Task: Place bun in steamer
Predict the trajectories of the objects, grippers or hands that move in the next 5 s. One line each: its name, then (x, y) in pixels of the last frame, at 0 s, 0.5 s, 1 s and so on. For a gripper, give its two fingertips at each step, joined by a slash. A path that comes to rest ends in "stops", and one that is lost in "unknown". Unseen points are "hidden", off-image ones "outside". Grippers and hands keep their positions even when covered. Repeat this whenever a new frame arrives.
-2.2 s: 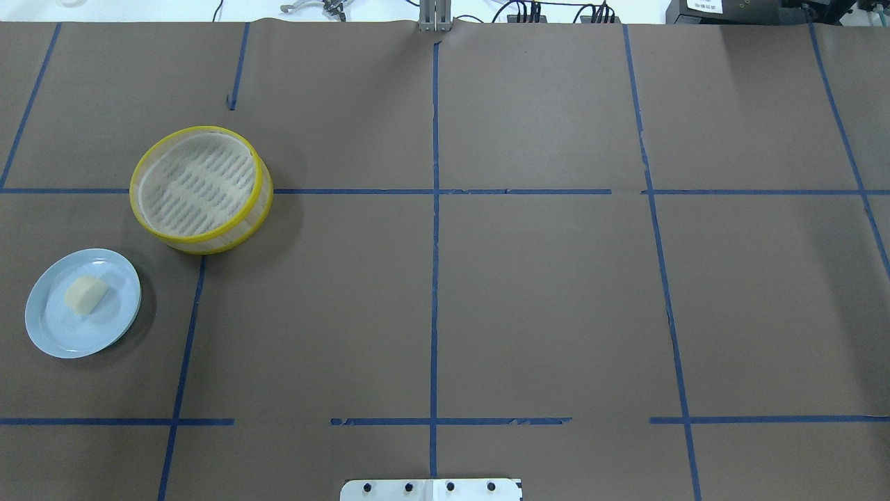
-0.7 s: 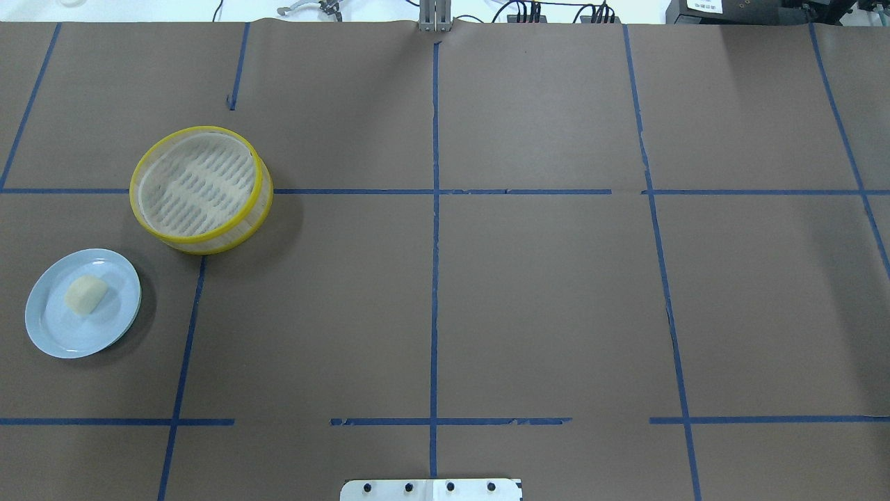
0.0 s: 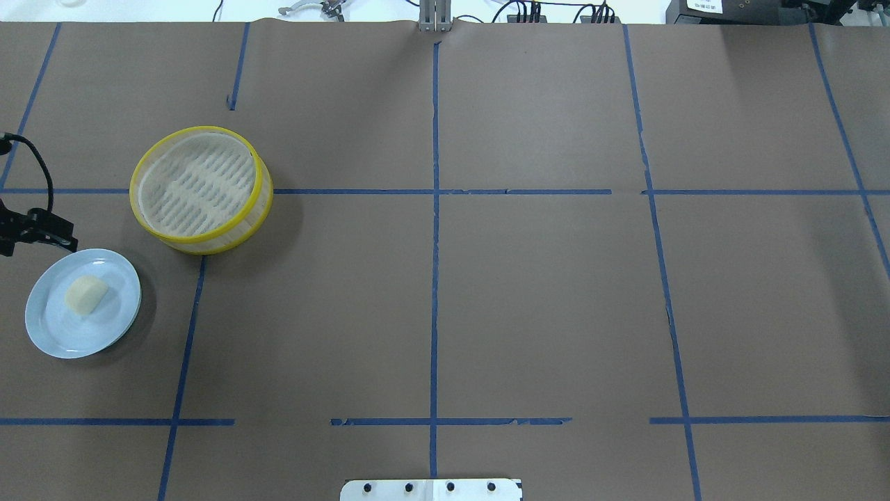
white bun: (86, 294) (86, 294) (86, 294) (86, 294) (86, 294) (84, 295) (72, 287) (59, 279) (52, 235) (102, 175) (154, 161)
robot's left gripper: (11, 249)/(71, 247) (43, 272)/(99, 271) (54, 289)/(109, 290) (57, 295)/(111, 297) (55, 296)/(106, 301) (70, 299)/(99, 301) (83, 298)/(90, 299) (68, 295)/(75, 295) (38, 239)/(47, 240) (96, 173)/(105, 174) (158, 157)/(166, 158)

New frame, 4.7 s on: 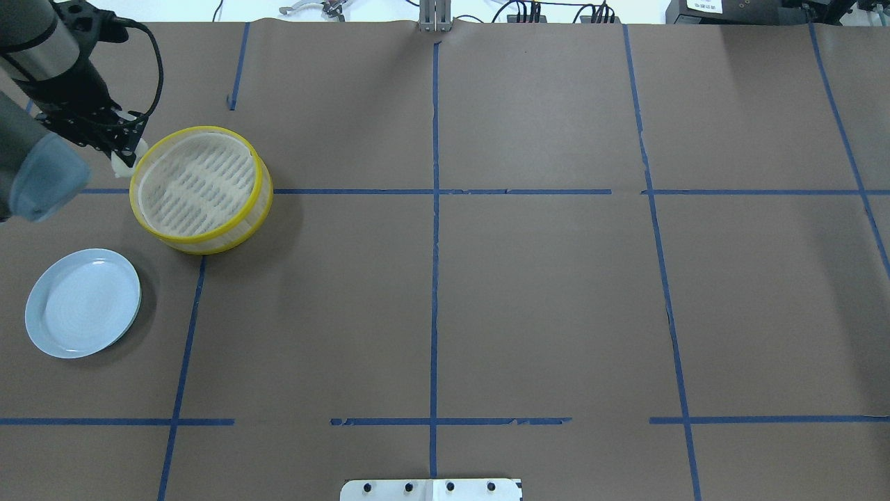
white bun: (128, 157) (168, 163) (187, 174) (196, 182) stops
robot's left gripper: (122, 161)/(131, 162) (174, 165)/(181, 166) (191, 180)/(198, 181) (190, 186)/(202, 188) (177, 181)/(215, 188) (130, 140)/(183, 151) outside/(28, 95) outside outside stops

